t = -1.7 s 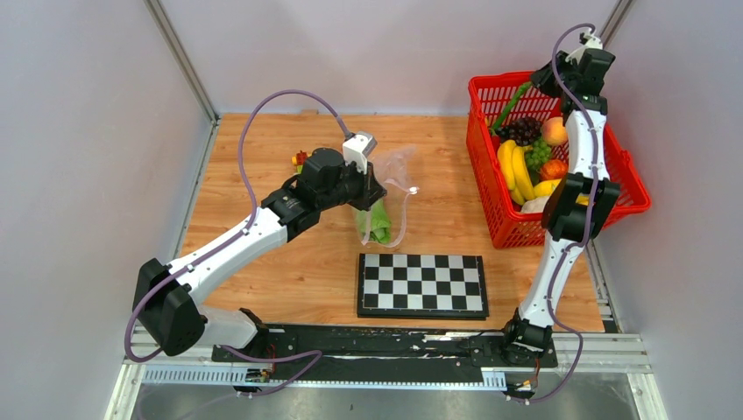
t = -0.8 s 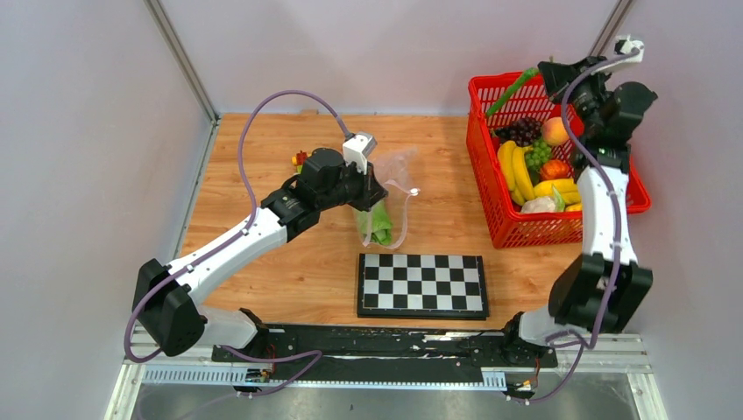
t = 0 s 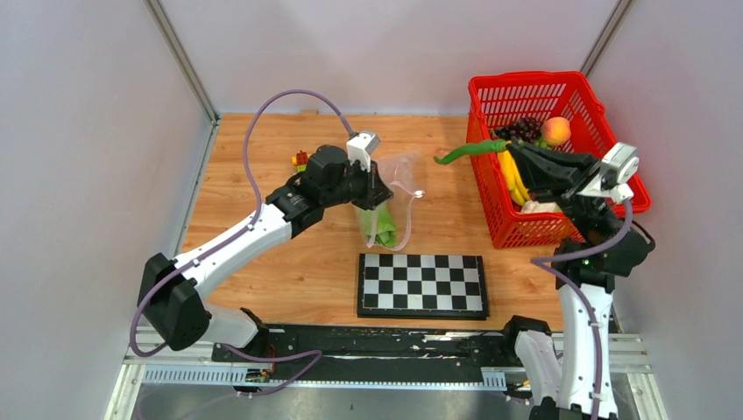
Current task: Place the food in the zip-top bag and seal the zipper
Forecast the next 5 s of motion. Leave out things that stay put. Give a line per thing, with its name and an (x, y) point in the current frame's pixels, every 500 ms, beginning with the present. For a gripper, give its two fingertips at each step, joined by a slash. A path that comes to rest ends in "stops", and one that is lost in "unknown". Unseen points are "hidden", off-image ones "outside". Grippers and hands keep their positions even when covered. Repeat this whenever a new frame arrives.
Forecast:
long green chili pepper: (472, 150) (446, 172) (421, 194) (400, 200) (393, 205) (394, 210) (393, 208) (391, 204) stops
peach: (555, 131) (555, 131) (555, 131) (555, 131) (555, 131) (555, 131) (555, 131) (555, 131) (555, 131) hidden (551, 149)
red plastic basket: (550, 158) (550, 158) (550, 158) (550, 158) (550, 158) (550, 158) (550, 158) (550, 158) (550, 158) (539, 162) (518, 166)
green leafy lettuce: (376, 223) (380, 220) (384, 217) (387, 217) (390, 219) (391, 222) (391, 221) (389, 219) (383, 220) stops
yellow banana bunch: (514, 171) (514, 171) (514, 171) (514, 171) (514, 171) (514, 171) (514, 171) (514, 171) (514, 171) (503, 177) (484, 179)
robot's left gripper: (393, 194)/(393, 194) (395, 188)/(395, 188) (399, 182)/(399, 182) (398, 181)/(398, 181) (395, 179)/(395, 179) (397, 177)/(397, 177) (397, 177)/(397, 177) (390, 171)/(390, 171) (388, 178)/(388, 178) stops
robot's right gripper: (511, 139)/(513, 137) (486, 185)/(487, 182) (457, 197)/(458, 195) (408, 182)/(409, 180) (406, 187)/(407, 185) (392, 211)/(394, 205) (386, 206)/(387, 202) (392, 203)/(403, 172) (477, 139)/(509, 132) (504, 172)/(524, 176) (447, 173)/(467, 172)

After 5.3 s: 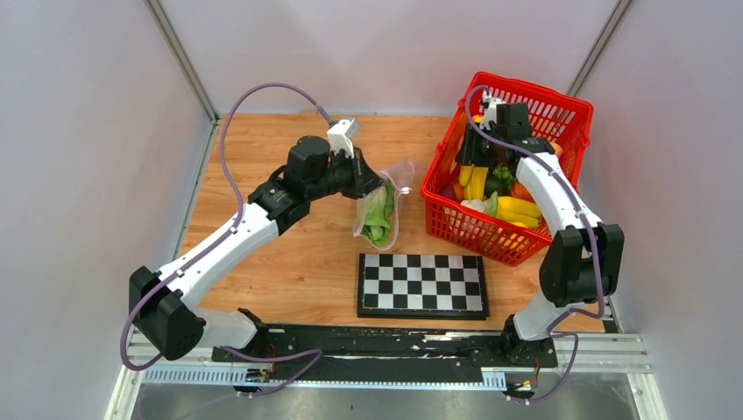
long green chili pepper: (389, 201) (387, 202) (387, 202) (387, 202) (387, 202) (388, 204) (392, 208) (393, 217) (391, 216) (391, 211) (391, 209)
long red chili pepper: hidden hidden hidden (471, 149) (484, 136) (468, 152) (414, 202) (389, 208) (374, 202) (378, 216) (376, 223)
green leafy lettuce: (375, 220) (373, 220) (373, 220) (373, 220) (373, 221) (376, 223) (380, 228) (384, 233) (379, 229) (387, 228) (387, 228)
robot's right gripper: (456, 160)/(468, 161) (455, 169)/(468, 171) (453, 164)/(462, 169) (458, 165)/(460, 166) (475, 149)/(478, 149) (459, 152)/(462, 149) (400, 204)/(401, 199) (374, 209)/(374, 204) (373, 198)/(373, 193) (382, 215)/(380, 201) (388, 223)/(386, 205)

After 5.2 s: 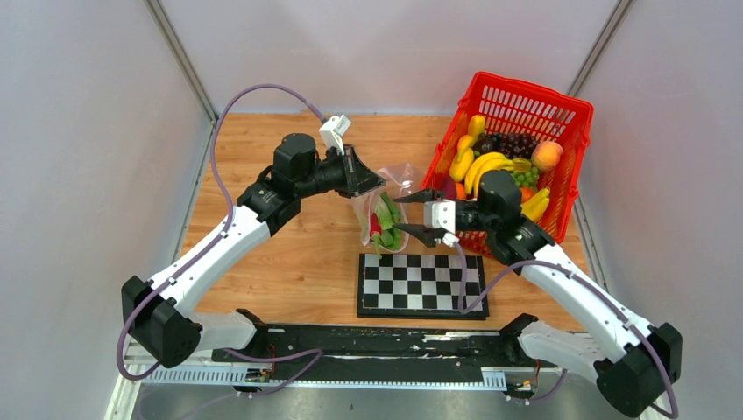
long red chili pepper: (375, 225) (379, 225) (383, 222) (382, 218) (381, 208) stops
robot's right gripper: (391, 224)/(391, 202) (390, 227)/(398, 216) (382, 243)/(392, 238) (383, 246)/(385, 246) (377, 219)/(380, 218) (377, 210)/(387, 206) (378, 208)/(392, 199) (443, 171)/(465, 167) (483, 185)/(506, 191) (502, 159)/(529, 171) (508, 155)/(519, 160)

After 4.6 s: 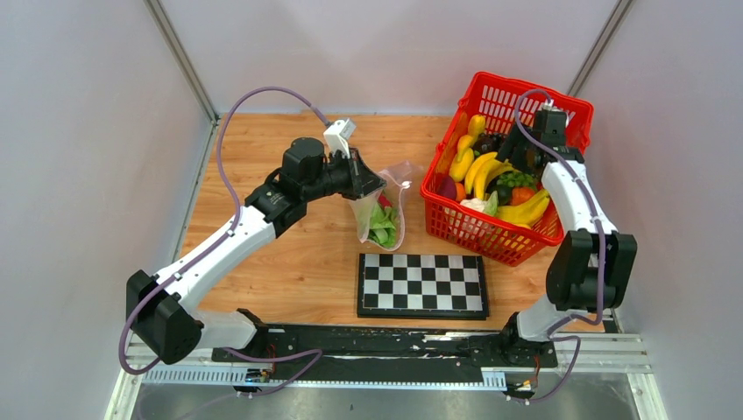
peach: hidden hidden hidden (546, 155) (545, 156) (542, 158) (542, 153) (514, 155) (447, 187) (396, 216) (390, 195)
robot's right gripper: (502, 157)/(529, 170) (508, 156)/(514, 159) (500, 145)/(505, 148) (514, 130)/(543, 139) (522, 134)/(549, 143) (537, 139)/(567, 147) (535, 147)/(558, 153) (519, 124)/(542, 131) (417, 176)/(431, 169) (377, 216)/(388, 201) (378, 188)/(397, 175)

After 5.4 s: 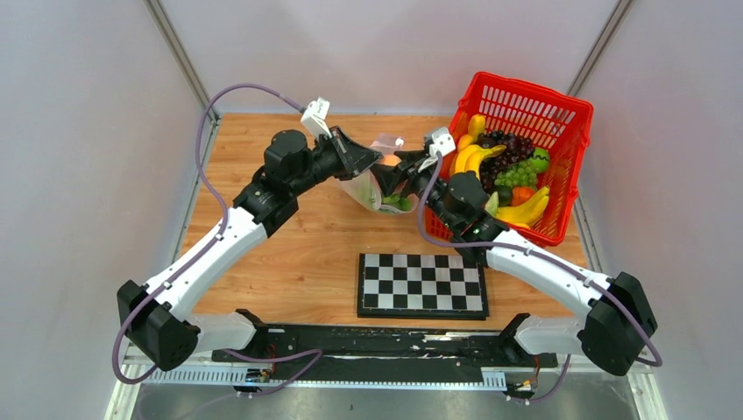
clear zip-top bag: (378, 179) (370, 186) (359, 214) (366, 208) (363, 208) (362, 208) (361, 209) (358, 207) stops
long green chili pepper: (394, 198) (386, 200) (382, 210) (387, 203) (384, 206) (381, 209) (378, 212) (375, 210) (368, 213) stops
long red chili pepper: hidden (357, 189) (346, 209) (350, 202) (347, 203) (344, 204) (342, 205) (347, 202) (343, 205) stops
peach: (390, 168) (383, 167) (390, 172) (383, 172) hidden hidden hidden (324, 216) (317, 217) stops
green leafy lettuce: (384, 196) (373, 202) (364, 227) (370, 220) (365, 222) (359, 223) (355, 223) stops
robot's left gripper: (383, 155)/(383, 155) (369, 159)/(369, 159) (371, 168)/(371, 168) (370, 171)/(370, 171) (364, 172)/(364, 172) (363, 171)/(363, 171) (365, 172)/(365, 172) (361, 169)/(361, 169) (358, 172)/(358, 172) stops
robot's right gripper: (374, 162)/(395, 152) (366, 167)/(383, 151) (372, 166)/(387, 155) (357, 168)/(373, 162) (355, 183)/(374, 178) (362, 195)/(375, 187) (353, 198)/(359, 195) (355, 187)/(368, 180) (411, 156)/(435, 146) (486, 158)/(516, 164) (490, 181)/(522, 185)

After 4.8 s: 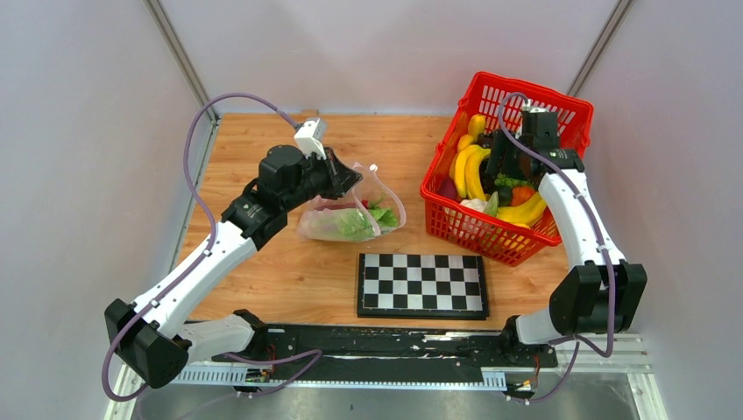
clear zip-top bag: (354, 209) (355, 211) (355, 211) (355, 212) (355, 213) (355, 213) (355, 214) (355, 215) (359, 215) (364, 216) (371, 212)
long green chili pepper: (369, 216) (370, 218) (370, 218) (370, 219) (371, 220) (371, 220) (371, 221) (372, 222) (375, 224) (380, 229) (388, 226)
long red chili pepper: (345, 207) (347, 209) (347, 209) (347, 209) (348, 209) (348, 210) (349, 210) (350, 210) (354, 210) (354, 210) (360, 208)
peach: (317, 217) (317, 218) (317, 218) (317, 218) (317, 218) (317, 218) (317, 218) (316, 218) (322, 218) (329, 218) (340, 220)
yellow bell pepper: hidden hidden hidden hidden hidden hidden hidden (471, 164) (397, 200) (388, 206) (391, 201)
green leafy lettuce: (351, 223) (352, 225) (352, 225) (352, 226) (352, 226) (352, 226) (351, 227) (351, 227) (355, 227) (360, 229) (370, 227)
robot's left gripper: (362, 175)/(362, 175) (365, 178)/(365, 178) (365, 179)/(365, 179) (365, 179)/(365, 179) (366, 180)/(366, 180) (366, 180)/(366, 180) (367, 181)/(367, 181) (370, 182)/(370, 182) (373, 183)/(373, 183) (376, 184)/(376, 184) (379, 183)/(379, 183)
robot's right gripper: (491, 168)/(521, 173) (497, 206)/(532, 207) (502, 215)/(536, 217) (501, 222)/(538, 224) (499, 233)/(534, 233) (504, 230)/(532, 230) (506, 197)/(535, 201) (463, 166)/(483, 164) (397, 205)/(409, 192) (385, 212)/(398, 198) (380, 208)/(396, 192)

